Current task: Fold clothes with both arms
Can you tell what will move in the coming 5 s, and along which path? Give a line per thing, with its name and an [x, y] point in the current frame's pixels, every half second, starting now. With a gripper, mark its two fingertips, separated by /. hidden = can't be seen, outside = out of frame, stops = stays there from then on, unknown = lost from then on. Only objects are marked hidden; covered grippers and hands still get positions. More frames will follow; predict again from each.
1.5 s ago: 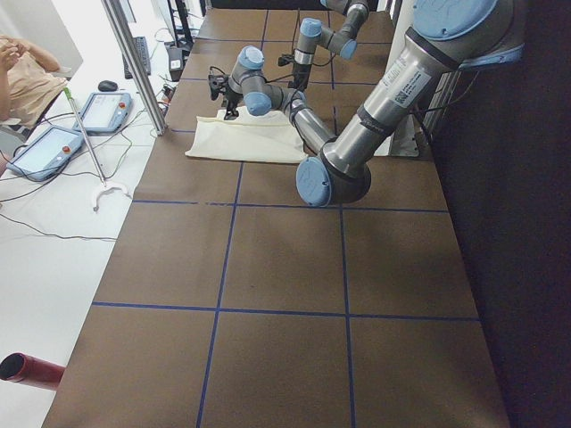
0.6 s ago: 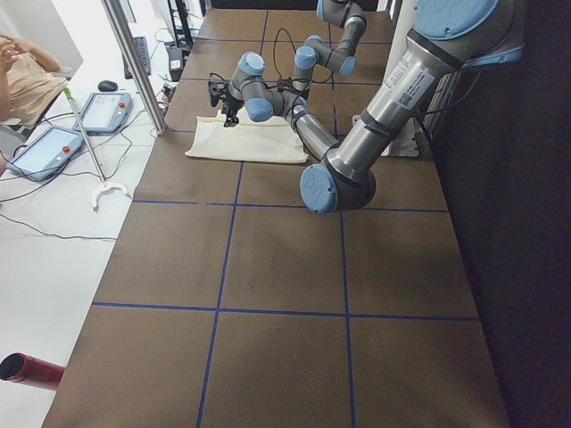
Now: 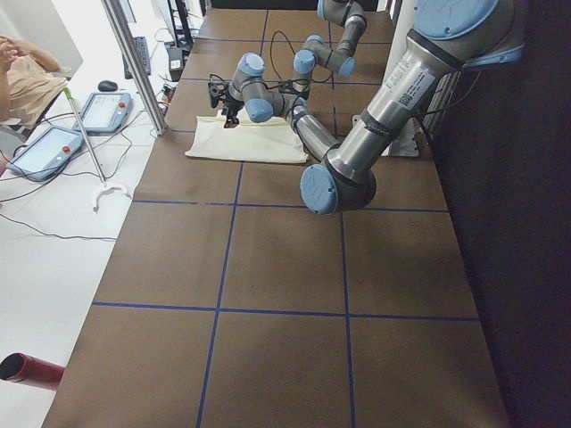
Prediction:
cream shirt: [252, 136] [252, 136] [252, 136] [252, 136] [252, 136] [253, 136] [256, 135] [259, 134] [262, 133] [265, 131] [268, 130]
robot's left gripper: [226, 128]/[224, 116] [226, 127]/[224, 115] [226, 126]/[224, 113] [227, 128]/[224, 116] [227, 129]/[224, 117] [227, 129]/[224, 117] [227, 129]/[225, 117] [238, 132]/[234, 119] [291, 146]/[285, 134] [316, 156]/[309, 145] [317, 158]/[312, 149]
robot's right gripper: [299, 122]/[298, 108] [303, 105]/[300, 91] [298, 113]/[301, 101] [299, 121]/[305, 115] [302, 121]/[307, 117] [303, 121]/[307, 118] [306, 119]/[306, 118] [308, 113]/[309, 113] [315, 109]/[316, 109] stops

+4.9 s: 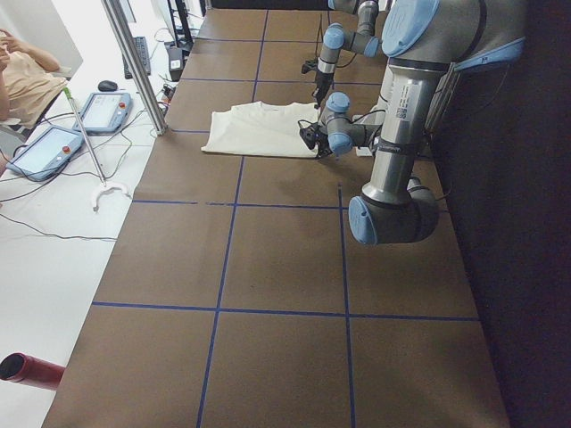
cream shirt: [267, 130] [273, 128] [279, 125] [280, 123] [275, 122] [271, 122] [266, 123] [261, 123] stops
robot's left gripper: [318, 157]/[312, 148] [315, 154]/[314, 152] [319, 146]/[318, 145] [322, 133]/[322, 132] [297, 119]/[297, 118] [270, 119]/[269, 119] [255, 122]/[255, 121] [246, 129]/[246, 128] [244, 132]/[242, 126] [242, 129]/[241, 122] [248, 131]/[248, 131]
robot's right gripper: [316, 109]/[317, 108] [317, 108]/[317, 108] [329, 103]/[329, 103] [336, 94]/[336, 94] [313, 86]/[313, 86] [285, 85]/[285, 85] [270, 92]/[270, 91] [261, 97]/[261, 97] [258, 98]/[259, 98] [250, 93]/[259, 87] [254, 93]/[264, 86]

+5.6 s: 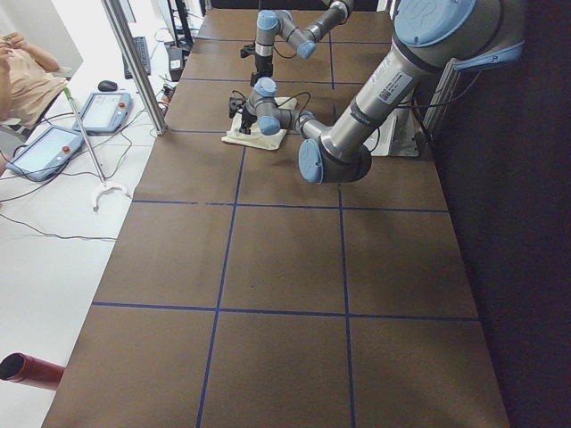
robot's left gripper: [240, 131]/[240, 131] [234, 122]/[234, 122] [260, 128]/[260, 128] [266, 139]/[266, 139] [259, 149]/[259, 148] [248, 153]/[248, 153] [244, 146]/[244, 146] stops
robot's right gripper: [256, 94]/[266, 87] [259, 96]/[269, 89] [260, 96]/[269, 89] [260, 96]/[269, 89] [260, 96]/[270, 89] [261, 100]/[270, 93] [264, 115]/[273, 109] [263, 129]/[263, 129] [254, 132]/[254, 132] [235, 116]/[235, 116] [226, 102]/[226, 102]

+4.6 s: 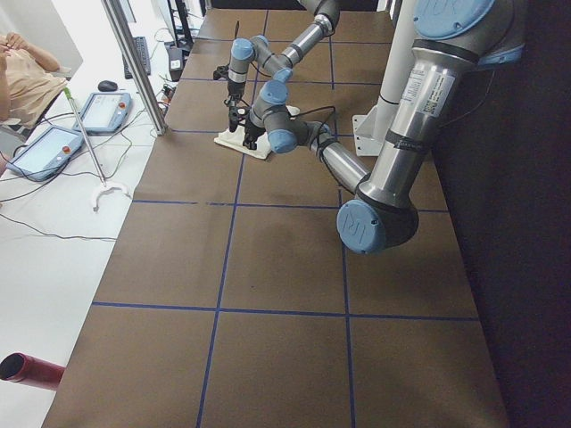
robot's left gripper: [245, 145]/[245, 145] [245, 146]/[245, 146] [237, 162]/[237, 162] [224, 199]/[224, 199] [216, 248]/[221, 238] [236, 294]/[245, 263] [241, 296]/[251, 264] [260, 311]/[265, 277] [262, 315]/[267, 282] [260, 310]/[266, 277] [267, 311]/[271, 279]
robot's right gripper: [232, 113]/[232, 113] [227, 98]/[227, 98] [237, 63]/[237, 63] [252, 31]/[252, 31] [267, 11]/[267, 11] [278, 10]/[279, 5] stops

